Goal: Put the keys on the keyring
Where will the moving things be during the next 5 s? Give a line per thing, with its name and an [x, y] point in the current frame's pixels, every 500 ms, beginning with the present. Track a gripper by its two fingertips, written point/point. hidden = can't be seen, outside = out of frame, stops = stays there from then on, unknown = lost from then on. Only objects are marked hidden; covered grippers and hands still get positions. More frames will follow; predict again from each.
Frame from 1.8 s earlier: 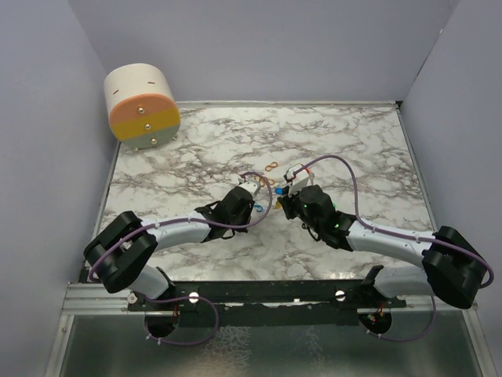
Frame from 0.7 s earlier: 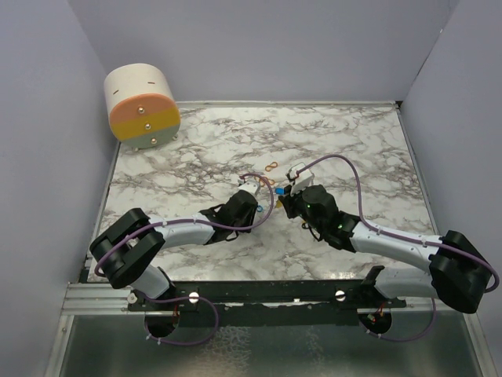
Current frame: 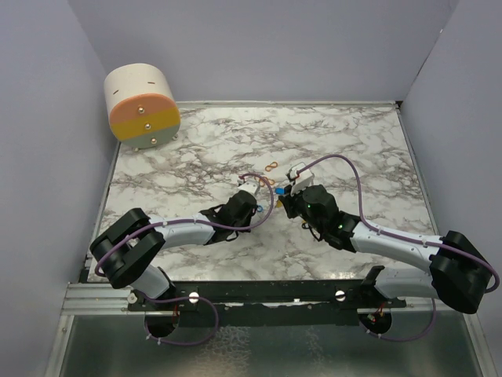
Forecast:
robot's left gripper: [247, 220]/[250, 221] [247, 219]/[247, 219] [256, 196]/[256, 196] [260, 195]/[261, 195] [265, 196]/[265, 196] [267, 198]/[267, 198] [267, 200]/[268, 200] [268, 199]/[268, 200] [269, 198]/[269, 198] [270, 193]/[270, 193] [260, 190]/[274, 193]
robot's right gripper: [279, 196]/[280, 195] [279, 196]/[279, 196] [274, 200]/[274, 200] [272, 202]/[273, 201] [271, 203]/[272, 203] stops

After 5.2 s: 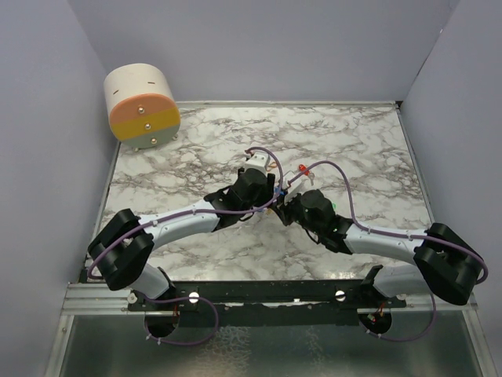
key with pale yellow tag: [271, 208] [295, 182] [318, 163] [322, 165] hidden [324, 164] stops
red S-shaped clip: hidden [297, 172] [319, 159] [321, 156] hidden [324, 154] stops
robot's left gripper: [257, 188]/[273, 192] [235, 186]/[262, 189] [240, 186]/[267, 190] [239, 189]/[265, 193] [234, 188]/[260, 191] [226, 192]/[252, 193] [223, 194]/[248, 195] [222, 201]/[246, 203] [222, 207]/[246, 209] [230, 209]/[252, 213] [231, 214]/[252, 218]
robot's right gripper: [270, 205]/[270, 204] [291, 179]/[292, 179] [325, 153]/[326, 153] [322, 145]/[333, 148] [294, 159]/[306, 159] [274, 186]/[283, 185] [269, 192]/[279, 191] [270, 188]/[280, 187] [275, 188]/[285, 186] stops

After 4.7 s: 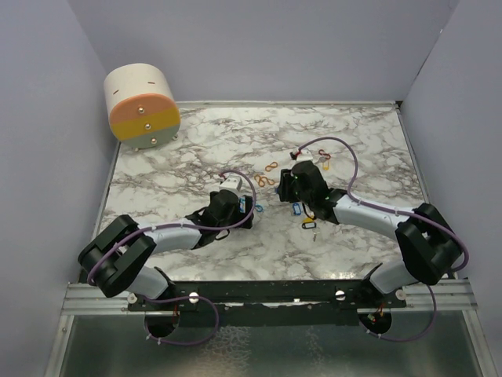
robot's left gripper: [231, 212]/[253, 216] [231, 214]/[249, 217] [233, 211]/[246, 213] [232, 214]/[245, 216] [233, 215]/[243, 216] [234, 216]/[243, 217] [239, 217]/[239, 218] [238, 217]/[238, 217] [245, 206]/[245, 206] [250, 208]/[251, 208] [253, 205]/[253, 205]
robot's right gripper: [278, 190]/[287, 188] [278, 188]/[288, 187] [280, 187]/[289, 186] [280, 188]/[289, 186] [281, 188]/[291, 187] [282, 188]/[292, 187] [282, 188]/[292, 187] [285, 191]/[294, 189] [295, 205]/[305, 205] [309, 214]/[317, 215] [312, 223]/[320, 223]

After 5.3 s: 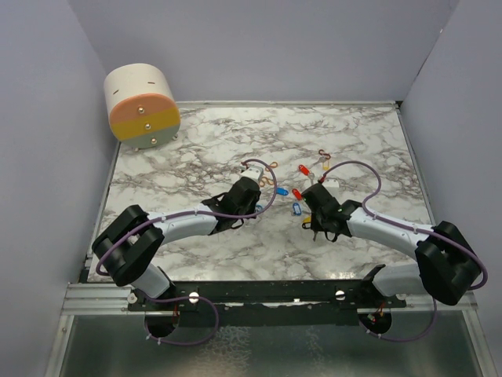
key with black tag: [311, 229] hidden [298, 207] [289, 210] hidden hidden hidden hidden hidden hidden hidden
robot's left gripper: [253, 205]/[253, 205] [253, 205]/[253, 205] [257, 200]/[257, 200] [270, 201]/[271, 201] [275, 203]/[275, 203] stops
robot's right gripper: [315, 223]/[318, 224] [316, 215]/[317, 215] [297, 200]/[298, 200] [284, 205]/[285, 204] [281, 206]/[282, 206] stops

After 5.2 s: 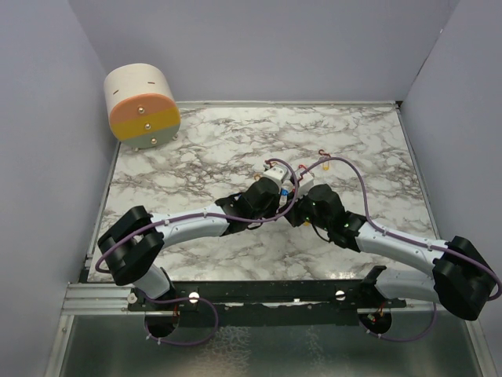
key with black tag: hidden hidden hidden [295, 181] [310, 175] [326, 169] [342, 162] stops
black S-shaped clip: hidden hidden hidden [291, 183] [305, 175] [320, 167] [335, 159] stops
robot's left gripper: [278, 205]/[278, 205] [280, 200]/[281, 201] [268, 194]/[284, 201] [245, 189]/[272, 195] [240, 195]/[267, 202] [241, 196]/[268, 203] [241, 197]/[267, 204] [240, 198]/[266, 205] [236, 197]/[262, 204] [233, 198]/[260, 204] [231, 198]/[258, 204]
robot's right gripper: [279, 210]/[279, 210] [278, 210]/[279, 209] [282, 210]/[283, 210] [297, 181]/[298, 181] [326, 161]/[327, 161] [330, 153]/[343, 157] [328, 185]/[339, 189] [326, 198]/[336, 202] [325, 211]/[334, 214] [326, 213]/[331, 215] [328, 214]/[329, 215]

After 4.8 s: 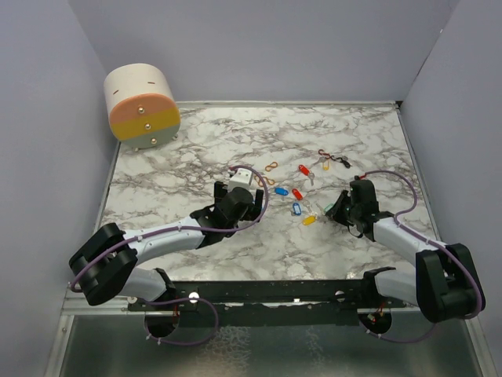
robot's left gripper: [231, 198]/[258, 204] [229, 199]/[256, 204] [220, 206]/[246, 209] [213, 219]/[238, 220] [222, 216]/[245, 217] [229, 213]/[249, 214] [227, 214]/[245, 216] [230, 215]/[241, 216] [230, 215]/[240, 216] [232, 214]/[242, 215] [236, 214]/[238, 214]
robot's right gripper: [327, 213]/[329, 214] [331, 211]/[331, 211] [333, 205]/[334, 205] [332, 202]/[333, 202] stops

